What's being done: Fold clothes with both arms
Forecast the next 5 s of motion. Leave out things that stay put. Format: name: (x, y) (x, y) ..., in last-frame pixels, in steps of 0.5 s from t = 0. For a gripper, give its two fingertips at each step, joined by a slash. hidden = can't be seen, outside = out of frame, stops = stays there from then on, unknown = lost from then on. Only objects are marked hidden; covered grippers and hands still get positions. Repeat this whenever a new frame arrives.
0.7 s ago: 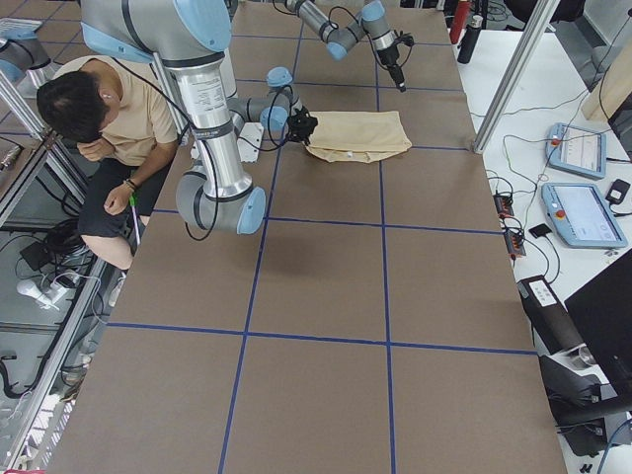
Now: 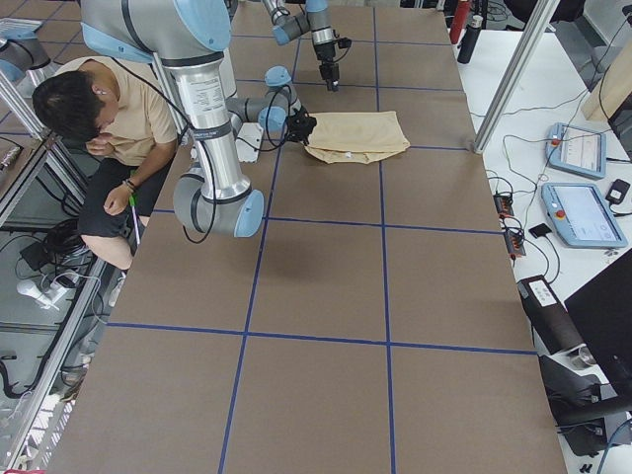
robot's left gripper: (329, 93)/(334, 94) (305, 110)/(310, 111) (304, 114)/(309, 115) (304, 114)/(308, 115) (297, 116)/(302, 118) (296, 117)/(296, 117) (294, 108)/(294, 108) (294, 83)/(294, 83) (338, 94)/(338, 94) (362, 106)/(362, 106) (380, 105)/(382, 106)
robot's right gripper: (307, 144)/(306, 145) (307, 144)/(306, 145) (307, 143)/(306, 144) (307, 142)/(306, 142) (307, 141)/(306, 142) (307, 141)/(306, 142) (306, 140)/(305, 141) (301, 128)/(300, 129) (344, 129)/(343, 130) (376, 139)/(375, 140) (397, 144)/(390, 150)

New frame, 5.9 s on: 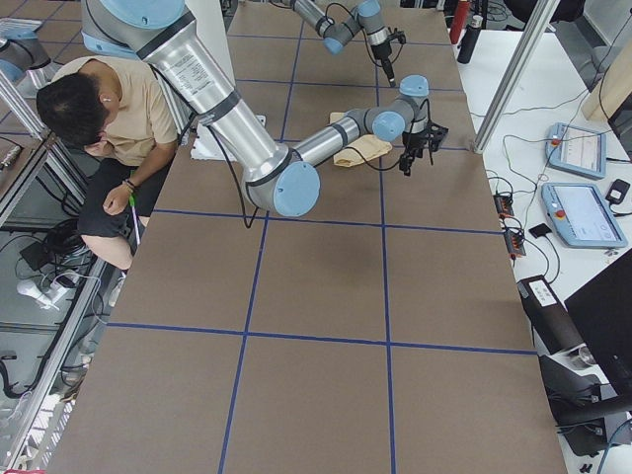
robot's left gripper: (390, 84)/(392, 88) (397, 47)/(394, 52) (391, 11)/(384, 18) outside/(380, 6) stops
robot's right gripper: (418, 158)/(407, 174) (423, 197)/(419, 219) (417, 252)/(420, 280) (404, 281)/(409, 313) (404, 280)/(410, 312) (409, 270)/(416, 302) (409, 268)/(416, 300) (407, 263)/(414, 294) stops

